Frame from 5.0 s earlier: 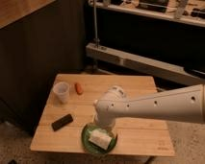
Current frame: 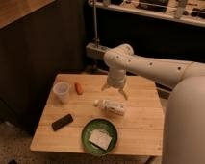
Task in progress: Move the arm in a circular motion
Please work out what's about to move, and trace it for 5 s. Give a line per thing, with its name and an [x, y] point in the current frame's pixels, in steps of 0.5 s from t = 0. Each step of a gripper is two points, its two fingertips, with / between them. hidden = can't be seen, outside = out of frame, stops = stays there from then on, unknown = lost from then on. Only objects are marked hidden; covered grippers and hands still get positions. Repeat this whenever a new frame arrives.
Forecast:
robot's right gripper: [124, 98]/[103, 90] [133, 98]/[111, 90] [131, 102]/[109, 94] [128, 100]/[106, 93] [133, 101]/[111, 93] [149, 104]/[129, 92] [163, 117]/[142, 103] [156, 129]/[133, 115] [145, 127]/[122, 115] [129, 121]/[106, 112] [119, 118]/[96, 111]

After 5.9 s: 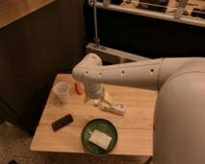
robot's right gripper: [109, 104]/[86, 102] [113, 94]/[91, 90] [128, 79]/[108, 73] [148, 85]/[129, 76] [161, 95]/[141, 85] [155, 102]/[132, 93] [148, 111]/[123, 104] [132, 105]/[107, 103] [123, 102]/[98, 102] [122, 102]/[97, 102] [120, 96]/[96, 97]

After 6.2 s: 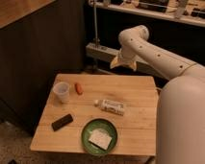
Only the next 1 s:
robot's right gripper: [132, 69]/[112, 67] [149, 83]/[130, 77] [161, 106]/[142, 96]

